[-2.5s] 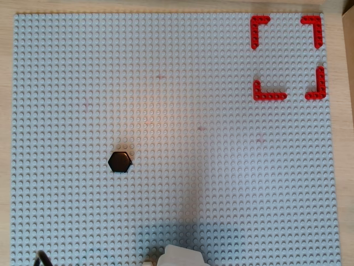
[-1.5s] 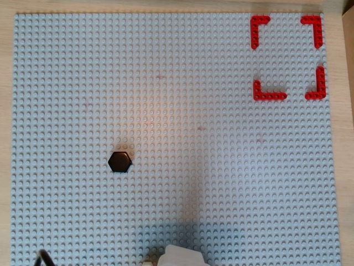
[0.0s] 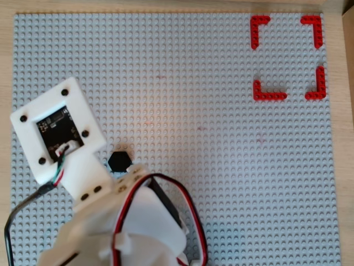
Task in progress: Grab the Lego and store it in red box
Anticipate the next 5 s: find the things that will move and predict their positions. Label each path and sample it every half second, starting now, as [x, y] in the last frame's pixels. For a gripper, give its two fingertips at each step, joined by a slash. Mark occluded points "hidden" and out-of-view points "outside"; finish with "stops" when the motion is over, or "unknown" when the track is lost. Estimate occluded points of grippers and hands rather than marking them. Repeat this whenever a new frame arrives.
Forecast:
white robot gripper: [115, 187]/[127, 180] [116, 173]/[127, 167] [116, 165]/[128, 159] [117, 164]/[130, 158] [111, 162]/[132, 153] [105, 160]/[133, 148] [100, 158]/[130, 144] [104, 163]/[132, 150] [106, 166]/[133, 154] stops

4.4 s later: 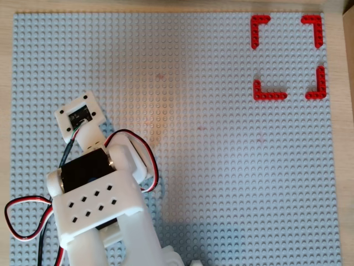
white robot gripper: [107, 168]/[134, 156] [107, 168]/[134, 155] [108, 169]/[134, 155] [109, 169]/[133, 155] [110, 169]/[132, 155] [111, 168]/[130, 156] [110, 163]/[129, 151] [109, 155]/[128, 142] [191, 125]/[211, 125] [274, 95]/[293, 108] [272, 71]/[290, 82]

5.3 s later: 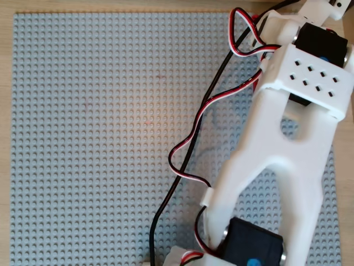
white robot gripper: [272, 57]/[289, 66] [285, 65]/[307, 79] [248, 79]/[267, 90] [211, 94]/[228, 101] [180, 122]/[194, 126] [170, 204]/[185, 208] outside outside outside outside outside

